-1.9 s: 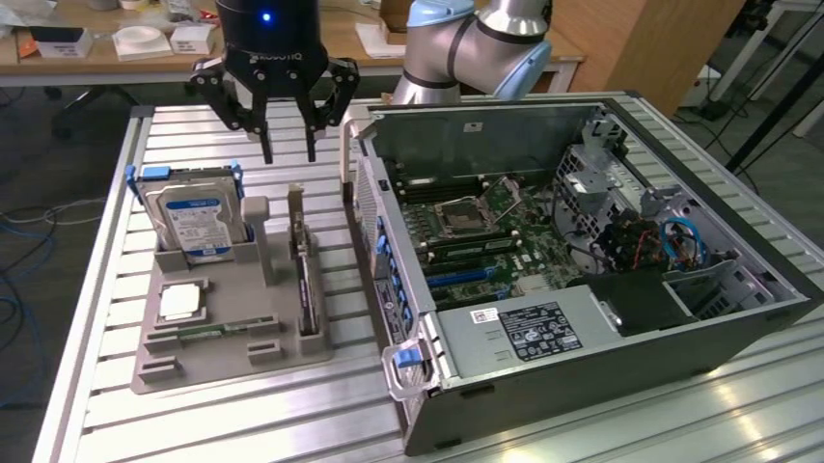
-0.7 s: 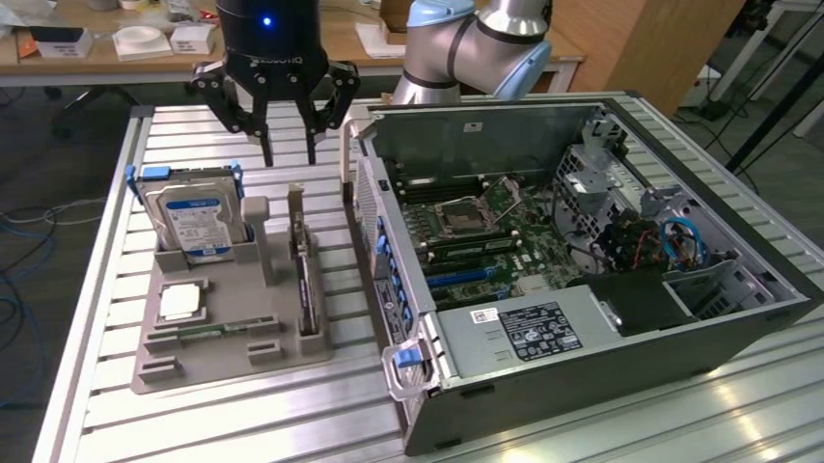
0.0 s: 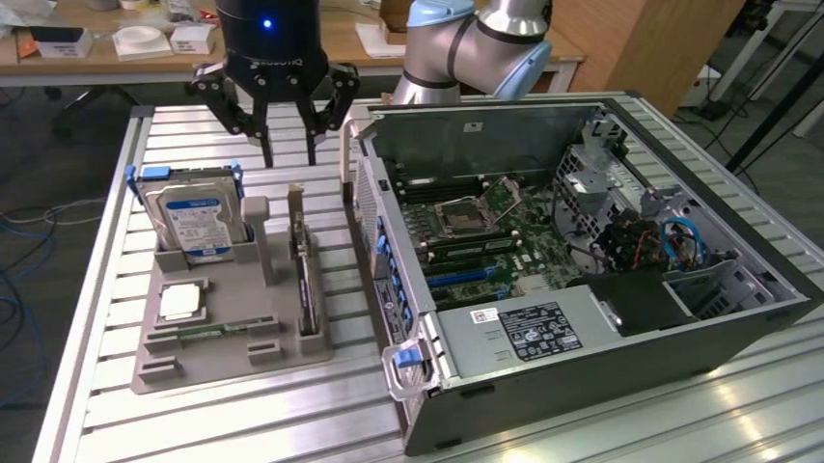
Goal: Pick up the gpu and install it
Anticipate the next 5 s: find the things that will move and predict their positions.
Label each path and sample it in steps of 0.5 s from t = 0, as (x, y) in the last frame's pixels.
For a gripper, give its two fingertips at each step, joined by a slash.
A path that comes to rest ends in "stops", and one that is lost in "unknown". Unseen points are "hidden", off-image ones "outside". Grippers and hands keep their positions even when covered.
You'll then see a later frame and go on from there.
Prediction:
gripper: (309, 162)/(271, 164) (310, 163)/(272, 165) (310, 165)/(272, 167) (310, 166)/(272, 168) (310, 168)/(272, 170) (310, 170)/(272, 172) (311, 172)/(273, 174) (311, 173)/(273, 175) stops

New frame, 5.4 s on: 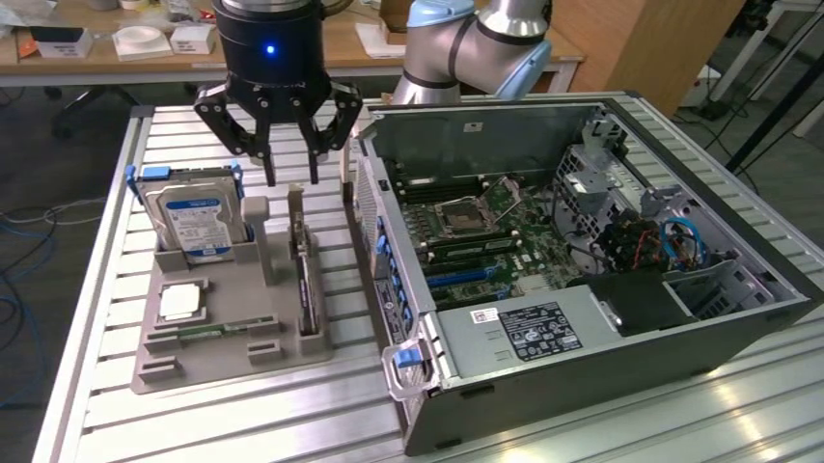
gripper: (312, 181)/(274, 183) (312, 182)/(274, 185) (313, 184)/(274, 186) (313, 186)/(274, 188) (313, 188)/(274, 190) (313, 190)/(275, 192) (313, 191)/(275, 194) (313, 209)/(276, 212) stops

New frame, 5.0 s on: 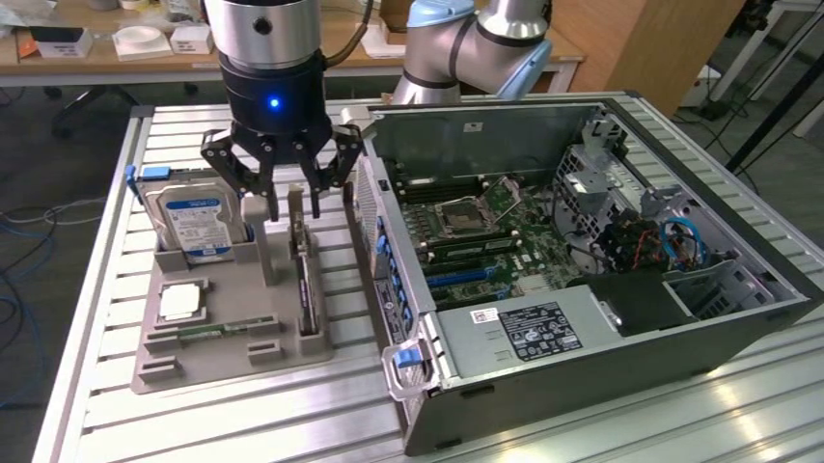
gripper: (314, 214)/(277, 217) (314, 214)/(277, 217) (314, 216)/(277, 218) (315, 223)/(278, 226) (315, 228)/(279, 231) (315, 228)/(279, 231) (315, 233)/(280, 236) (316, 238)/(281, 241) (316, 244)/(281, 247) stops

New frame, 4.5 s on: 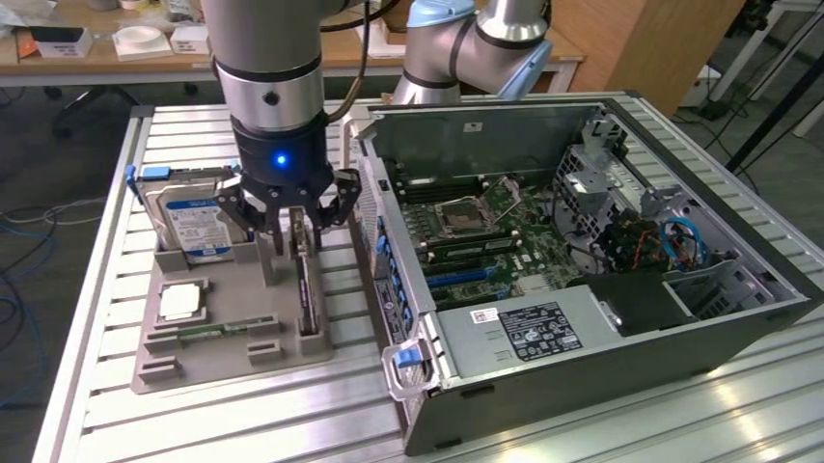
gripper: (316, 248)/(282, 251) (316, 248)/(282, 251) (317, 251)/(282, 254) (317, 255)/(283, 258) (317, 258)/(284, 262) (317, 262)/(284, 265) (318, 268)/(285, 271) (318, 277)/(286, 281) stops

